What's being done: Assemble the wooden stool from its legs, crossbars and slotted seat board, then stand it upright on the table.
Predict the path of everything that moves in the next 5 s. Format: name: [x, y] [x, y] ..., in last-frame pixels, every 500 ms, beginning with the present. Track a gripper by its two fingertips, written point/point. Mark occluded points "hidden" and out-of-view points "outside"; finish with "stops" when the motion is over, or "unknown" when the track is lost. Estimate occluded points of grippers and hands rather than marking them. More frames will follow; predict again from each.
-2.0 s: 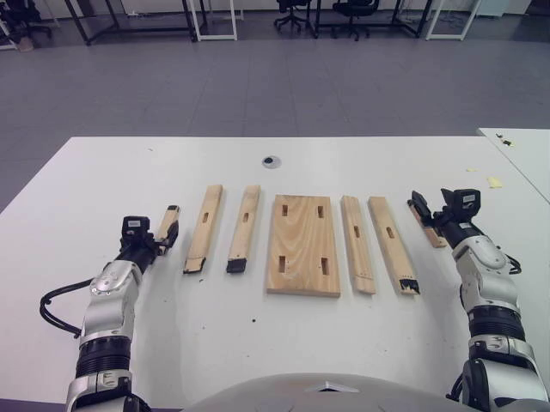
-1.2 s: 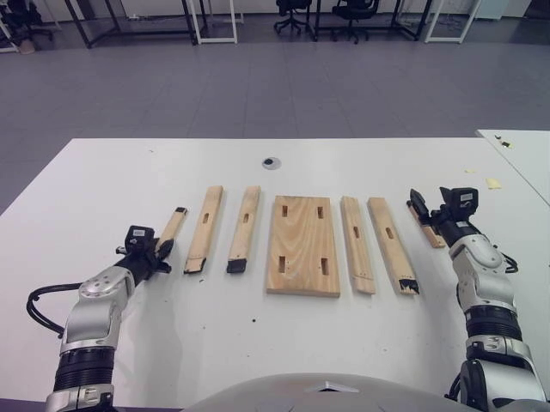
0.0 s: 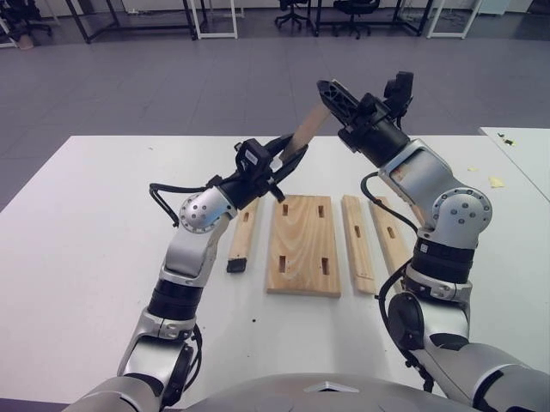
short wooden crossbar: [311, 123] [391, 184] [380, 213] [377, 205] [376, 211] [379, 205] [379, 204] [374, 211] [373, 215] stops
left gripper: [294, 134]/[308, 145] [253, 141]/[278, 159] [229, 147]/[255, 158] [231, 151]/[256, 163] [234, 154]/[260, 166] [235, 156]/[261, 167] [237, 157]/[262, 169] [239, 157]/[264, 170] [241, 159]/[265, 171] [242, 160]/[267, 173] [245, 162]/[269, 175]
right gripper: [318, 82]/[333, 81] [401, 156]/[417, 156] [389, 189]/[402, 191] [386, 180]/[398, 182] [385, 187]/[398, 189] [389, 180]/[402, 182] [390, 179]/[403, 182] [387, 187]/[399, 190] [383, 192]/[395, 194] [377, 193]/[389, 194] [369, 198]/[382, 197]

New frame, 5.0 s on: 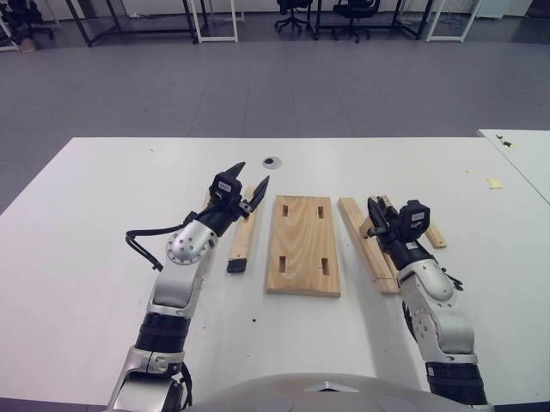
short wooden crossbar: [375, 217] [374, 216] [372, 216] [335, 181] [301, 181] [269, 204] [271, 215] [283, 218] [288, 220] [286, 220] [283, 219]
plain slotted wooden leg: [368, 245] [368, 245] [366, 243] [318, 196] [273, 188] [232, 207] [235, 226] [240, 224] [243, 222] [239, 219] [236, 220]
left gripper: [245, 162]/[269, 175] [246, 161]/[270, 175] [247, 163]/[272, 176] [267, 147]/[280, 149] [250, 153]/[258, 150] [209, 174]/[217, 171] [208, 195]/[216, 191] [215, 192]/[225, 189] [222, 191]/[231, 187] [222, 189]/[231, 185] [217, 190]/[227, 186]
right gripper: [369, 198]/[382, 197] [347, 235]/[376, 226] [360, 249]/[382, 242] [320, 214]/[340, 199] [315, 218]/[333, 199] [333, 249]/[350, 228] [337, 256]/[356, 239] [333, 259]/[349, 240] [335, 264]/[350, 243] [339, 275]/[351, 254] [340, 280]/[353, 259]

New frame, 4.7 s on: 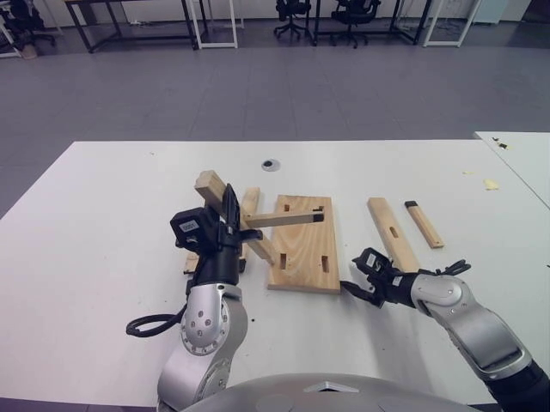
short wooden crossbar: [284, 219] [283, 219] [286, 223] [295, 231] [304, 236] [307, 237] [311, 238] stops
plain slotted wooden leg: [236, 218] [236, 221] [239, 224] [249, 226] [259, 224] [261, 225] stops
wooden leg with black taped end: [244, 229] [244, 229] [244, 229] [244, 229] [244, 229] [244, 229] [244, 229] [243, 204] [242, 162] [251, 123] [296, 101]
left gripper: [220, 188]/[229, 184] [215, 192]/[225, 188] [217, 196]/[227, 192] [232, 198]/[244, 194] [240, 200]/[259, 197] [230, 209]/[256, 209] [220, 219]/[254, 221] [216, 204]/[249, 208] [215, 173]/[242, 178] [216, 144]/[239, 150] [223, 123]/[248, 132]
right gripper: [340, 282]/[352, 260] [340, 279]/[353, 258] [341, 277]/[355, 256] [340, 274]/[354, 254] [346, 263]/[361, 244] [365, 243]/[385, 229] [385, 223]/[410, 213] [385, 192]/[409, 186] [373, 153]/[392, 152] [367, 115]/[383, 117] [389, 75]/[405, 77]

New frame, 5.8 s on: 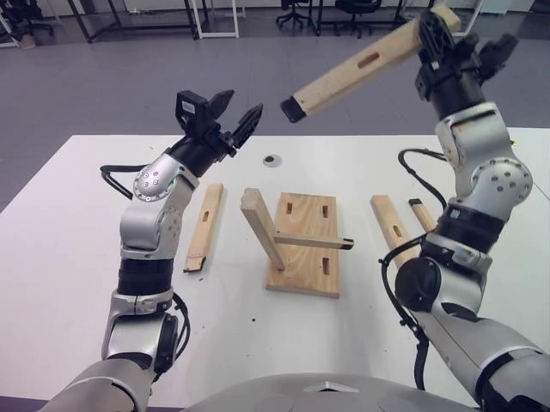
short wooden crossbar: [314, 240] [313, 240] [313, 240] [332, 231] [335, 227] [321, 225] [323, 226] [330, 228] [332, 226] [332, 221] [332, 217]
plain slotted wooden leg: [264, 229] [264, 229] [265, 229] [287, 225] [290, 224] [276, 224] [280, 227] [289, 230] [291, 226] [289, 219] [289, 213]
slotted wooden seat board: [304, 245] [304, 245] [304, 245] [317, 239] [319, 237] [309, 237] [308, 237] [309, 238] [312, 235] [314, 230] [317, 226]
wooden leg with black taped end: [370, 64] [376, 141] [383, 218] [394, 218] [393, 214] [377, 211] [375, 211] [377, 212] [378, 212] stops
left gripper: [234, 90]/[262, 104] [226, 155]/[256, 167] [219, 220]/[250, 230] [224, 229]/[254, 239] [228, 227]/[259, 237] [238, 222]/[268, 235] [240, 229]/[271, 240] [240, 238]/[272, 247] [232, 227]/[266, 234] [218, 203]/[254, 208] [209, 164]/[248, 167]
right gripper: [425, 11]/[441, 15] [419, 95]/[435, 99] [414, 179]/[428, 183] [412, 179]/[428, 184] [407, 176]/[423, 180] [386, 173]/[406, 178] [373, 184]/[397, 187] [362, 199]/[390, 199] [369, 186]/[398, 186] [389, 154]/[418, 154] [382, 135]/[409, 135]

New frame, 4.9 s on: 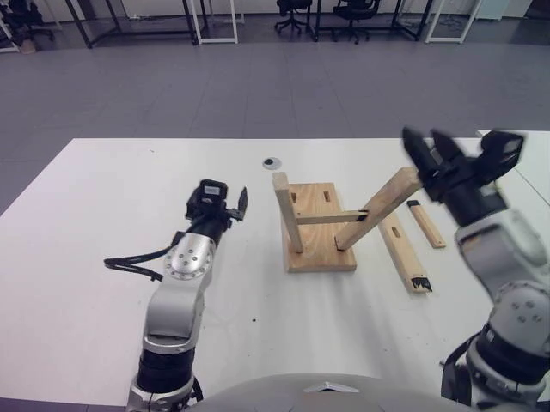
short wooden crossbar: [332, 217] [333, 215] [332, 215] [322, 218] [295, 224] [267, 230] [258, 215] [273, 198] [292, 180] [315, 179] [315, 179]
plain slotted wooden leg: [288, 213] [290, 212] [288, 211] [285, 215] [292, 232] [300, 250] [273, 242] [259, 214] [258, 182] [279, 175] [280, 175]
slotted wooden seat board: [316, 227] [318, 226] [317, 225] [313, 228] [302, 237] [292, 245] [297, 243] [304, 251] [308, 252] [321, 252] [322, 252]
wooden leg with black taped end: [379, 209] [381, 207] [379, 206] [363, 207] [299, 205] [235, 203] [242, 187] [283, 176] [325, 167] [352, 169] [352, 169]
short wooden crossbar: [426, 223] hidden hidden [426, 223] [426, 223] [426, 223] [426, 223] [426, 223] [426, 223] [426, 223] [438, 195]
left gripper: [207, 185]/[245, 187] [212, 115]/[254, 117] [210, 161]/[250, 160] [221, 174]/[260, 174] [195, 180]/[234, 185] [169, 186]/[208, 197] [235, 228]/[245, 258] [247, 222]/[255, 253] [254, 203]/[264, 230] [265, 191]/[279, 215] [162, 110]/[202, 115]
right gripper: [405, 128]/[433, 130] [315, 154]/[341, 147] [340, 147]/[365, 142] [386, 168]/[413, 160] [354, 199]/[370, 176] [321, 230]/[328, 192] [352, 229]/[357, 214] [349, 239]/[349, 219] [344, 250]/[346, 226] [418, 222]/[442, 218] [431, 203]/[449, 200]

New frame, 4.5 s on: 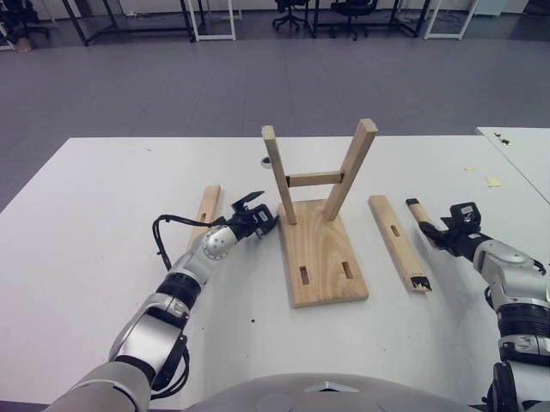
short wooden crossbar: [426, 223] [438, 195] [329, 67] [280, 46] [175, 71] [176, 199] [180, 201] [184, 203] [187, 204] [190, 201] [192, 198]
left gripper: [265, 191]/[279, 215] [162, 110]/[202, 115] [261, 18]/[283, 19] [236, 0]/[254, 0] [127, 37]/[143, 36] [157, 184]/[165, 182] [164, 186]/[172, 185] [171, 189]/[179, 187] [176, 192]/[187, 190] [176, 200]/[196, 199] [176, 208]/[205, 207]
right gripper: [418, 222]/[442, 218] [431, 203]/[449, 200] [320, 80]/[341, 58] [303, 69]/[325, 40] [337, 92]/[369, 60] [376, 102]/[409, 83] [372, 108]/[404, 87] [368, 113]/[400, 92] [365, 117]/[396, 96] [363, 115]/[395, 93] [362, 113]/[394, 91]

